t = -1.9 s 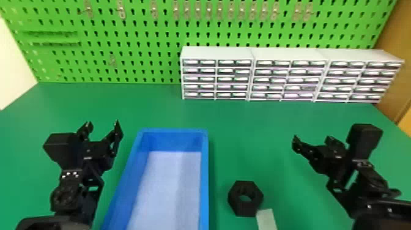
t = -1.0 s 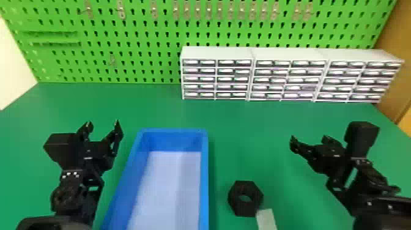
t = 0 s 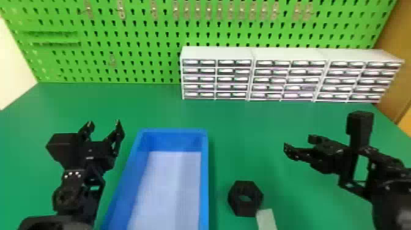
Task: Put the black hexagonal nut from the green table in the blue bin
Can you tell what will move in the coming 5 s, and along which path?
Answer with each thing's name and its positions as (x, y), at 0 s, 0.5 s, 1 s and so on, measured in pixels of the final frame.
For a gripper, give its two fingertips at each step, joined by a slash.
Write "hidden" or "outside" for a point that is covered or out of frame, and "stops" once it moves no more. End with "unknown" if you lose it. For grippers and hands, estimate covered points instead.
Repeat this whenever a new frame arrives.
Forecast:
robot's right gripper: (283, 144)/(306, 137) (283, 152)/(302, 139) (278, 160)/(296, 144) (269, 170)/(285, 151) (268, 174)/(283, 155) (267, 176)/(281, 157) (263, 181)/(276, 162) (261, 184)/(274, 165) (261, 187)/(274, 168) (263, 189)/(275, 170) (260, 186)/(274, 167)

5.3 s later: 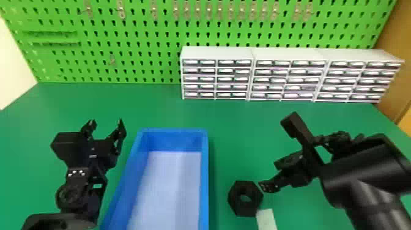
black hexagonal nut: (245, 199) (245, 199) (245, 199) (245, 199) (247, 200) (248, 202) (250, 203) (249, 198) (251, 194) (258, 184) (259, 164)
robot's right gripper: (259, 185)/(273, 167) (250, 190)/(264, 171) (246, 191)/(260, 172) (244, 189)/(257, 170) (243, 191)/(256, 172) (246, 197)/(259, 178) (247, 202)/(260, 184) (247, 197)/(252, 190) (249, 194)/(253, 189) (256, 182)/(260, 178) (257, 163)/(262, 160)

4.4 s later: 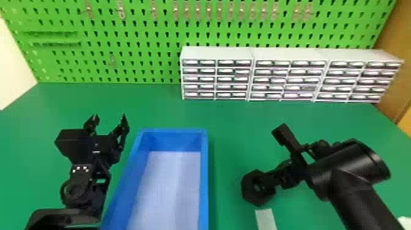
black hexagonal nut: (258, 188) (259, 168) (257, 148) (242, 133) (220, 134) (201, 142) (184, 151) (172, 160) (164, 160) (159, 152) (159, 152)
robot's right gripper: (255, 185)/(260, 181) (257, 167)/(262, 164) (256, 143)/(261, 140) (240, 127)/(245, 124) (218, 127)/(223, 123) (200, 135)/(205, 130) (180, 146)/(184, 141) (173, 154)/(180, 146) (173, 159)/(186, 143) (180, 153)/(192, 139) (208, 128)/(221, 118)

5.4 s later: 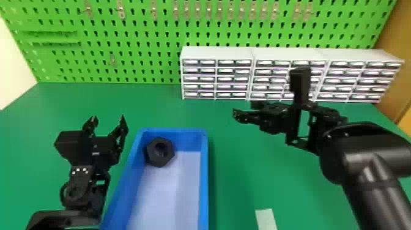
robot's left gripper: (97, 116)/(121, 116) (98, 116)/(122, 115) (100, 118)/(124, 116) (103, 120)/(127, 119) (105, 118)/(129, 117) (107, 118)/(131, 117) stops
robot's right gripper: (233, 111)/(249, 104) (261, 98)/(282, 97) (281, 104)/(305, 106) (279, 111)/(304, 112) (282, 111)/(307, 112) (281, 111)/(306, 112) (281, 110)/(305, 111) (281, 110)/(305, 111) (280, 112)/(303, 113) stops

